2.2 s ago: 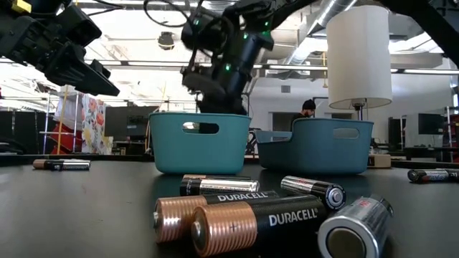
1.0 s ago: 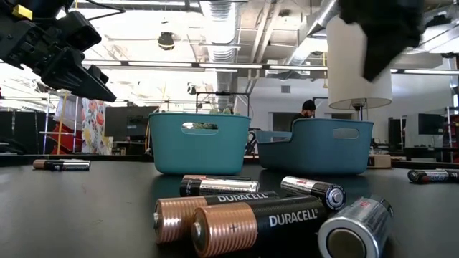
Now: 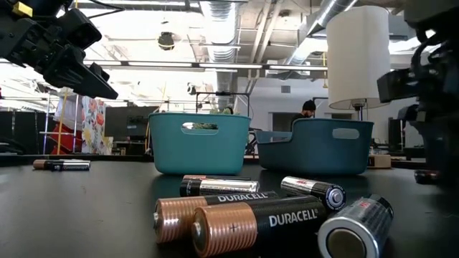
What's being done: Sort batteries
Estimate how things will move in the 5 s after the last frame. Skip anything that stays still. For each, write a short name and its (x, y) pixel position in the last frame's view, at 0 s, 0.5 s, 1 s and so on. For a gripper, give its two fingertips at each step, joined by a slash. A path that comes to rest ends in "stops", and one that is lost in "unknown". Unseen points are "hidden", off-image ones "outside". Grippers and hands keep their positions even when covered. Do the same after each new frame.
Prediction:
silver and black battery: (437, 177) (427, 160) hidden hidden hidden hidden (293, 135) (293, 135) hidden hidden hidden
left gripper: (117, 97)/(114, 95) (116, 98)/(113, 96) (115, 100)/(112, 98) (113, 103)/(110, 101) (112, 106)/(109, 103) stops
right gripper: (445, 184)/(432, 178) (421, 165)/(417, 160) (384, 155)/(382, 151) (344, 148)/(343, 144) (304, 141)/(303, 138) (295, 139)/(294, 136) (293, 140)/(292, 137) (292, 140)/(291, 137) (292, 140)/(290, 137) (296, 125)/(293, 123) (322, 90)/(321, 88)

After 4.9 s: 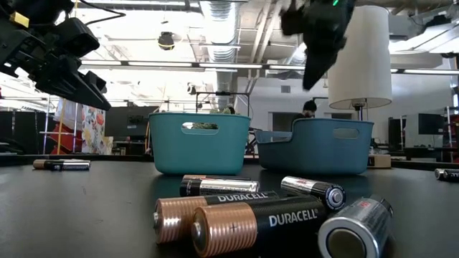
silver and black battery: (454, 175) (454, 175) (454, 175) (454, 175) (454, 175) (454, 175) (455, 175) (455, 175) (447, 136) (360, 84) (303, 122)
right gripper: (306, 90)/(305, 88) (386, 88)/(384, 86) (414, 120)/(410, 118) (443, 152)/(436, 149) (445, 159)/(437, 156) (448, 166)/(438, 162) (453, 177)/(445, 173) (454, 180)/(449, 177) (440, 142)/(437, 138) (351, 85)/(352, 83) (291, 125)/(294, 123)

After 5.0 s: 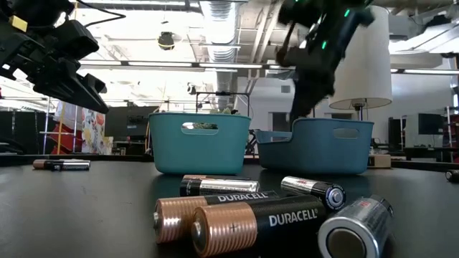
silver and black battery: (303, 122) hidden (306, 112) (313, 95) hidden hidden hidden hidden hidden hidden hidden
right gripper: (291, 125)/(294, 123) (294, 165)/(295, 162) (295, 115)/(298, 113) (306, 106)/(308, 103) (308, 145)/(309, 143) (304, 158)/(306, 155) (346, 118)/(346, 115) outside outside outside outside

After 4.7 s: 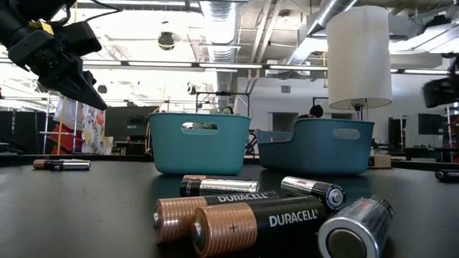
black and copper battery: (454, 176) (454, 176) (454, 176) (452, 176) (453, 155) (432, 114) (315, 61) (243, 69) hidden hidden hidden
right gripper: outside outside (450, 165)/(436, 159) (450, 178)/(437, 173) (450, 160)/(442, 156) (427, 117)/(425, 114) (306, 58)/(310, 58) (228, 78)/(233, 78) (214, 107)/(221, 106) (201, 136)/(209, 134) (237, 75)/(241, 75)

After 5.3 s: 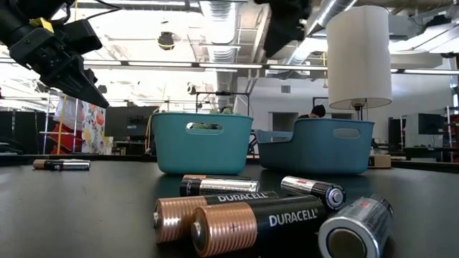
black and copper battery: hidden hidden hidden hidden hidden hidden hidden hidden (318, 42) (233, 66) hidden
right gripper: (266, 57)/(269, 57) (327, 85)/(326, 82) (386, 117)/(382, 115) outside outside outside outside outside (313, 41)/(316, 41) (220, 78)/(224, 78) (202, 141)/(207, 139)

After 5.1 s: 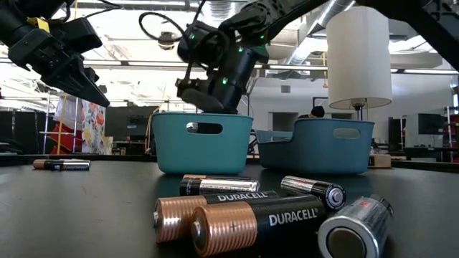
black and copper battery: (74, 163) (74, 163) (74, 163) (74, 163) (74, 163) (74, 163) (74, 163) (74, 163) (82, 163) (86, 162) (87, 158)
left gripper: (108, 106)/(106, 104) (108, 106)/(106, 104) (108, 106)/(106, 104) (108, 99)/(106, 96) (108, 91)/(106, 89) (103, 104)/(105, 100) (78, 137)/(87, 133) (70, 159)/(78, 156) (79, 163)/(88, 159) (83, 163)/(92, 159) (83, 162)/(90, 158)
right gripper: (198, 153)/(203, 151) (191, 130)/(199, 129) (224, 111)/(229, 112) (285, 124)/(289, 125) (346, 136)/(349, 138) (368, 141)/(371, 143) stops

